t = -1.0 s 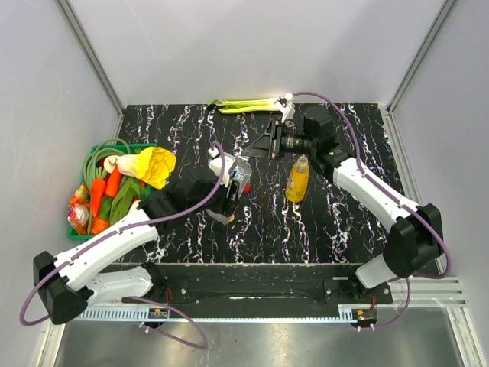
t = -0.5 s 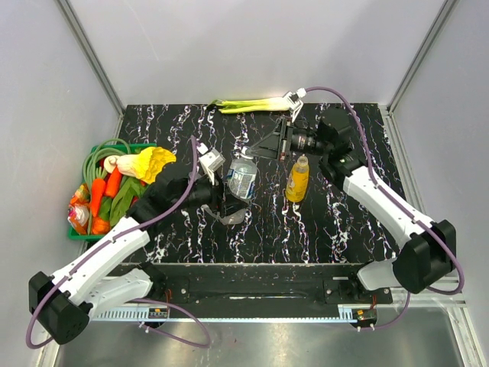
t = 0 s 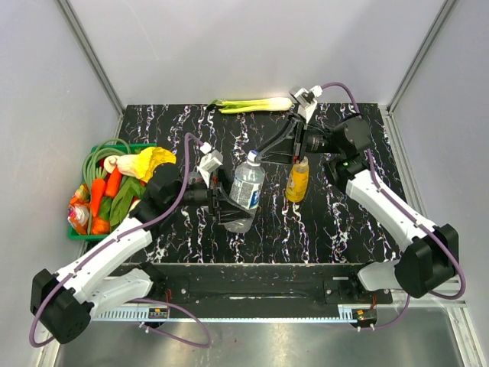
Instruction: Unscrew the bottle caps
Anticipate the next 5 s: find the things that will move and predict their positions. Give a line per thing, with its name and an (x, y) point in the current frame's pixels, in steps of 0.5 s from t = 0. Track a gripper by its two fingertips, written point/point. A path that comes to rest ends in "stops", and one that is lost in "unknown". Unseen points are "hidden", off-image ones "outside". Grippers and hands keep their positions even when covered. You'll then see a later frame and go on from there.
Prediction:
clear water bottle with blue label: (245, 194) (246, 200) (246, 204) (245, 199) (245, 195) (220, 173) (195, 163) (197, 168) (199, 168) (199, 170) (203, 177)
blue and white bottle cap: (253, 157) (258, 164) (262, 167) (265, 160) (268, 153) (258, 162) (237, 182) (237, 194) (243, 206) stops
robot's left gripper: (253, 202)/(254, 214) (255, 211)/(252, 224) (253, 222)/(247, 234) (251, 228)/(245, 239) (252, 209)/(253, 216) (218, 180)/(225, 181) (201, 168)/(209, 175) (205, 174)/(212, 182) (206, 175)/(213, 182) (206, 177)/(213, 183) (206, 184)/(213, 191)
robot's right gripper: (255, 155)/(253, 153) (260, 165)/(257, 161) (266, 158)/(264, 153) (273, 144)/(272, 139) (271, 150)/(270, 146) (257, 165)/(257, 161) (237, 183)/(239, 180) (238, 197)/(241, 196) (235, 202)/(250, 197) (229, 188)/(246, 180) (227, 166)/(238, 152)

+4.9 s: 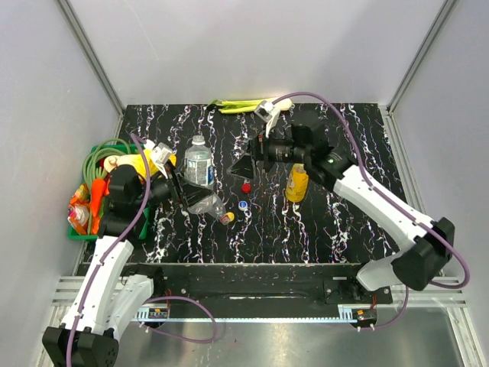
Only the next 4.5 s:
clear water bottle with blue label: (199, 175) (216, 188) (221, 189) (227, 190) (232, 191) (246, 174) (257, 164) (261, 170) stops
robot's left gripper: (205, 182)/(212, 189) (222, 194)/(227, 204) (228, 195)/(232, 206) (226, 192)/(233, 208) (214, 186)/(228, 201) (201, 178)/(220, 191) (203, 181)/(222, 193) (204, 183)/(223, 195) (206, 184)/(224, 195) (210, 187)/(229, 193)
robot's right gripper: (228, 170)/(241, 157) (220, 164)/(225, 153) (221, 157)/(222, 154) (222, 159)/(223, 156) (228, 164)/(230, 160) (240, 151)/(246, 147) (251, 141)/(257, 138) (254, 152)/(260, 149) (245, 159)/(267, 148) (243, 152)/(264, 140)

